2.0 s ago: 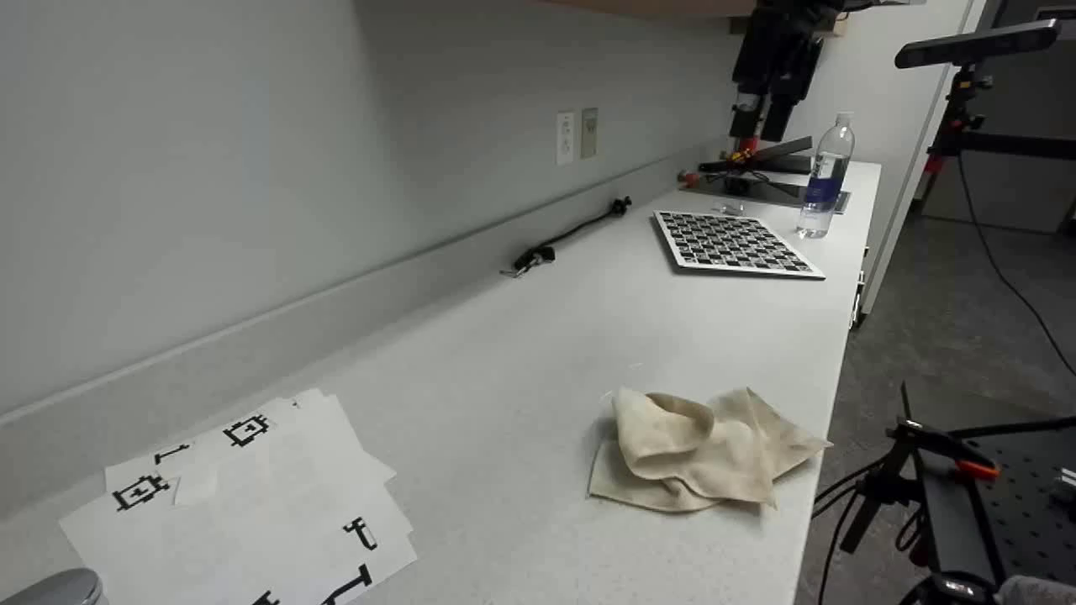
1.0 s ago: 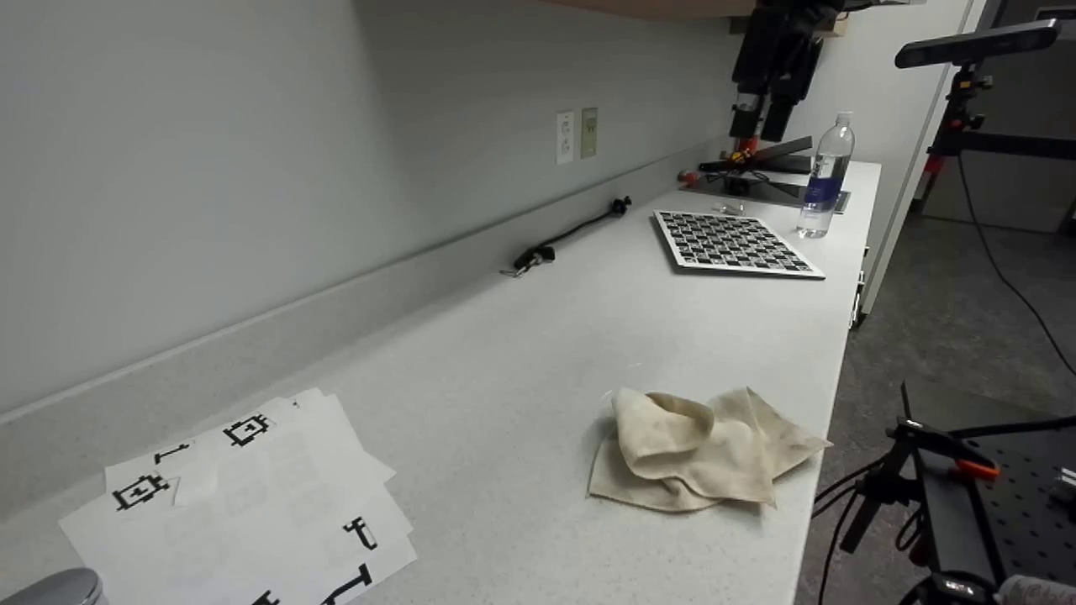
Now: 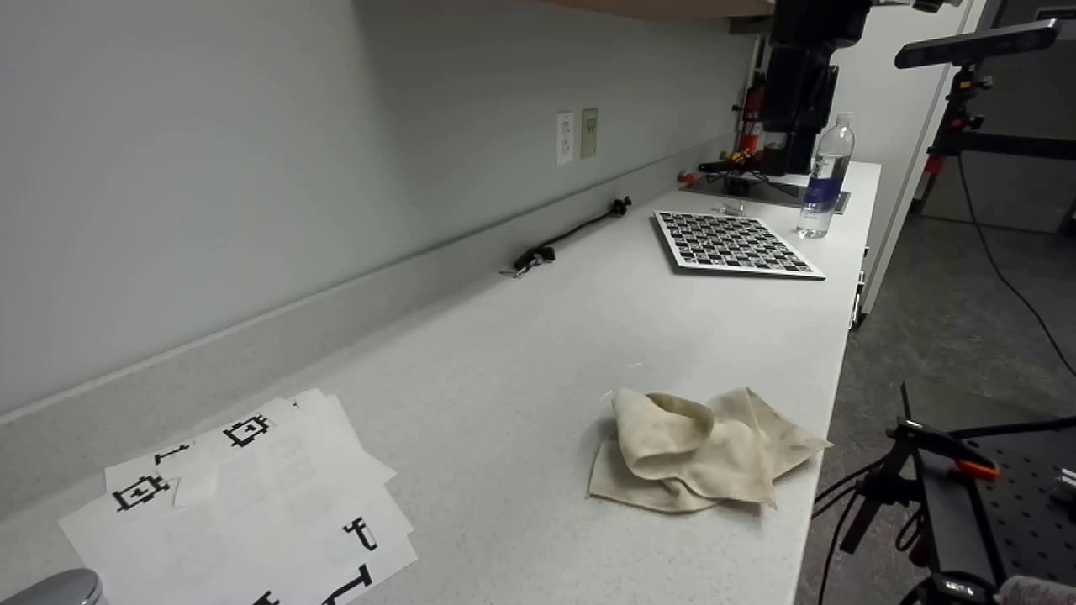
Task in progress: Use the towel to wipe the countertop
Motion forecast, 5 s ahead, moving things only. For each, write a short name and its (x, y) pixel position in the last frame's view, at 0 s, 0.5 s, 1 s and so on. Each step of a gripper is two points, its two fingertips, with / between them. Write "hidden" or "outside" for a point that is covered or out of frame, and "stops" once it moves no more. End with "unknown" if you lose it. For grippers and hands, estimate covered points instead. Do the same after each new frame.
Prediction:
gripper: (797, 170)/(773, 175) (848, 254)/(837, 280) (842, 315)/(841, 356) (798, 349)/(800, 397) (752, 386)/(755, 442) (736, 392)/(736, 448) (736, 393)/(737, 449) (730, 394)/(728, 449) (726, 396)/(724, 451) (718, 396)/(711, 448) (704, 402)/(678, 444)

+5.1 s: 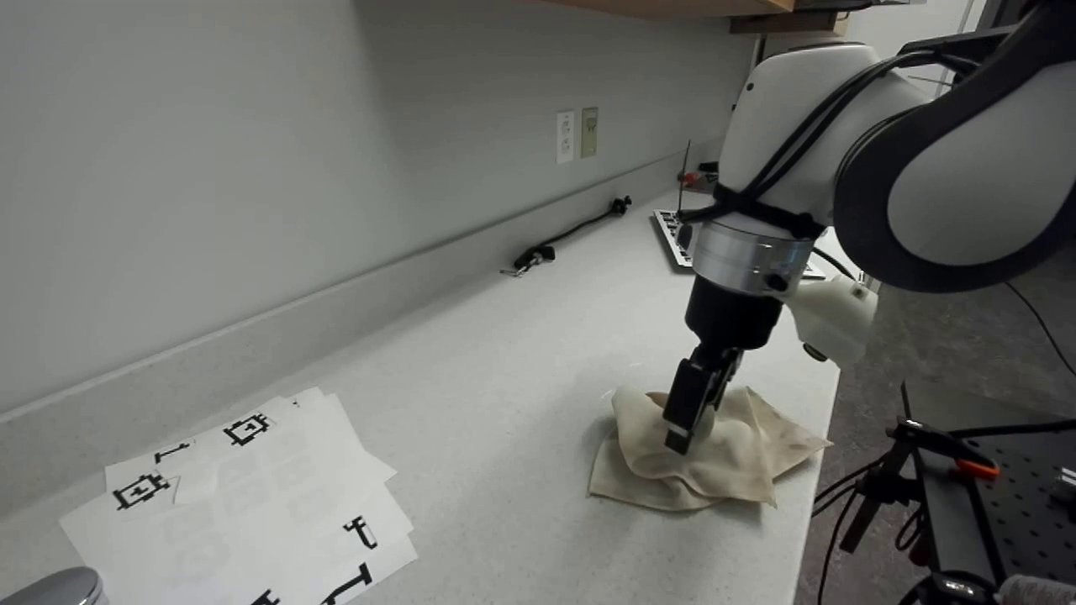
beige towel: (698, 450) (698, 450) (699, 452) (699, 453) (695, 444) (665, 421) (620, 377) (599, 328) (609, 331) (612, 345) (610, 349)
gripper: (705, 407)/(677, 447) (692, 406)/(642, 423) (698, 416)/(643, 426) (683, 429)/(658, 433) (674, 419)/(671, 419) (664, 380)/(661, 381) (629, 314)/(626, 314) (614, 269)/(611, 268) (634, 290)/(632, 290) (636, 318)/(629, 320) (633, 332)/(603, 347)

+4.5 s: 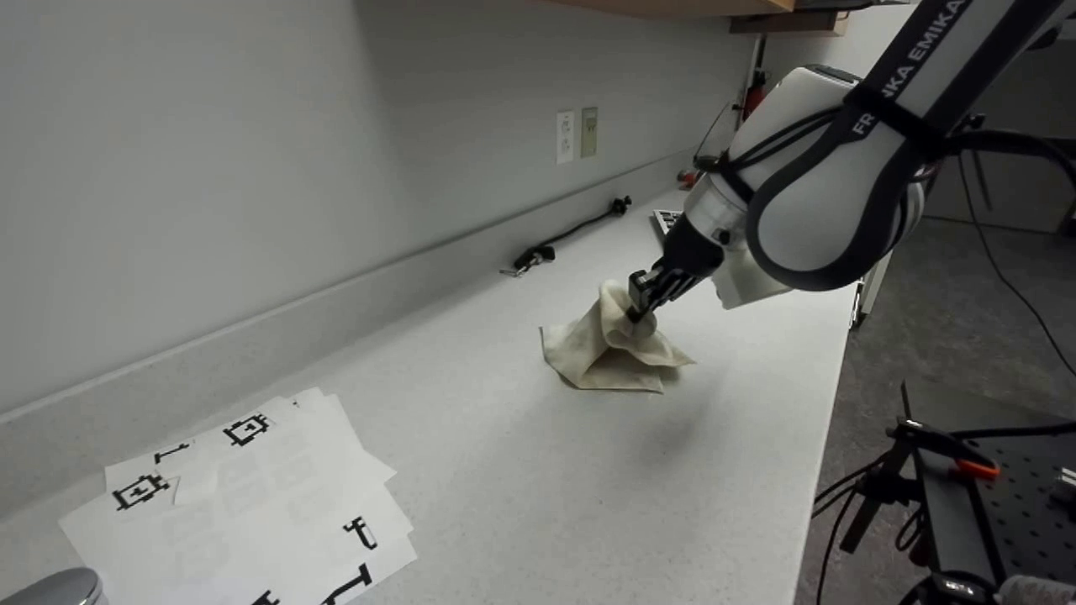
beige towel: (612, 344) (610, 348) (608, 352) (607, 354) (605, 351) (605, 351) (605, 355) (598, 358) (587, 360) (562, 378) (552, 387)
gripper: (637, 317)/(632, 319) (632, 333)/(604, 347) (634, 328)/(604, 344) (641, 324)/(605, 343) (660, 303)/(626, 326) (645, 306)/(609, 330) (640, 315)/(600, 334) (626, 328)/(588, 343) (604, 342)/(589, 348) (569, 366)/(563, 368) (556, 379)/(551, 381)

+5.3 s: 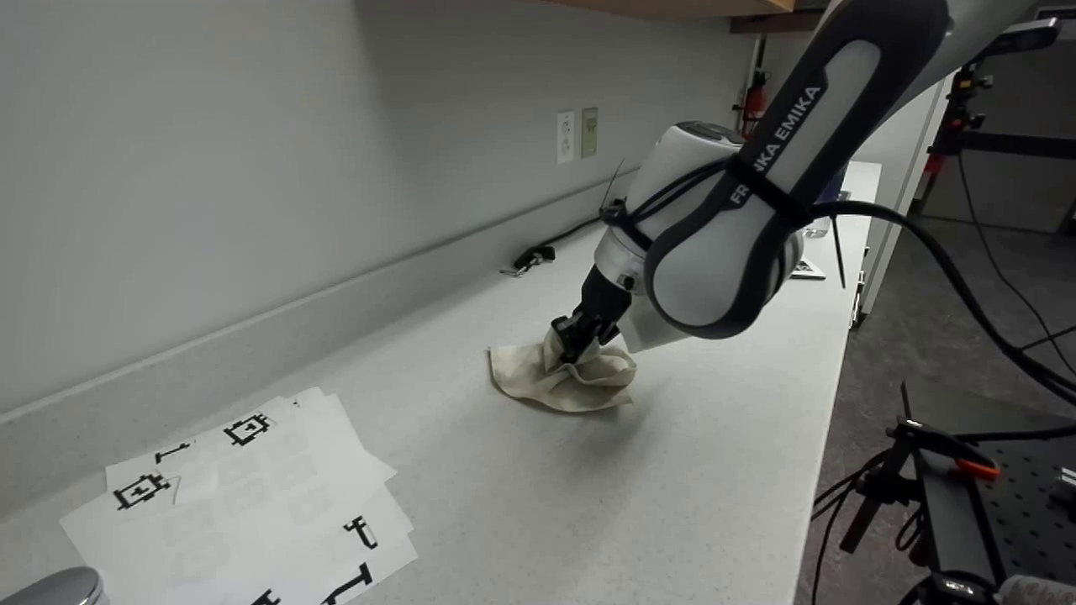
beige towel: (562, 375) (560, 379) (558, 383) (555, 389) (534, 417) (572, 370) (618, 338) (625, 351) (626, 360) (610, 354) (594, 348)
gripper: (572, 363)/(566, 364) (614, 333)/(609, 334) (617, 333)/(612, 334) (563, 376)/(558, 378) (539, 405)/(534, 408) (580, 358)/(576, 360) (630, 326)/(625, 327) (644, 330)/(639, 331) (624, 359)/(619, 360) (560, 383)/(555, 385) (564, 356)/(559, 357)

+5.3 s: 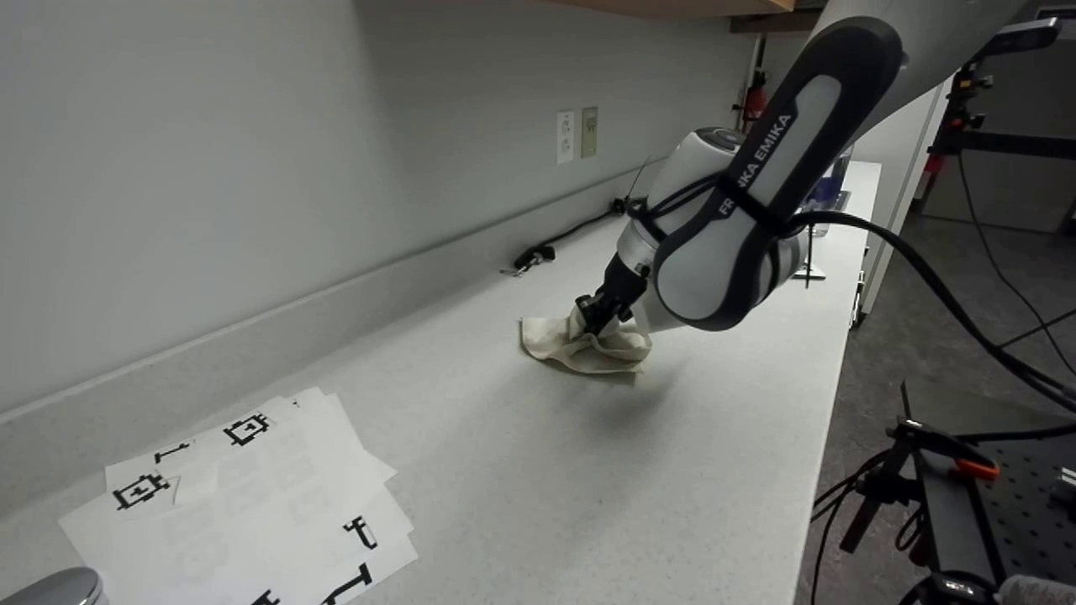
beige towel: (583, 344) (555, 380) (527, 416) (520, 422) (559, 375) (607, 351) (622, 352) (589, 392) (555, 431) (583, 434) (610, 416)
gripper: (594, 336)/(589, 337) (607, 333)/(602, 334) (542, 390)/(536, 392) (521, 415)/(516, 418) (572, 357)/(567, 358) (632, 327)/(627, 328) (638, 330)/(632, 331) (578, 373)/(573, 375) (549, 421)/(544, 424) (595, 414)/(590, 417) (620, 386)/(615, 388)

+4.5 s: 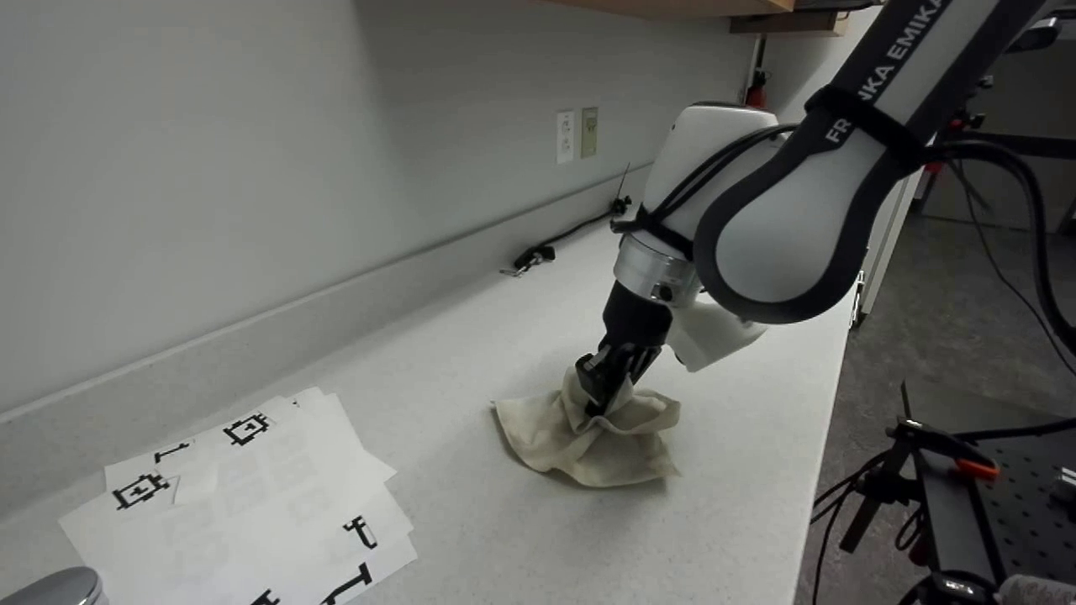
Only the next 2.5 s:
beige towel: (587, 434) (612, 415) stops
gripper: (599, 413)/(594, 416) (620, 383)/(615, 385) (630, 359)/(608, 368) (649, 337)/(610, 359) (670, 312)/(635, 336) (695, 275)/(662, 300)

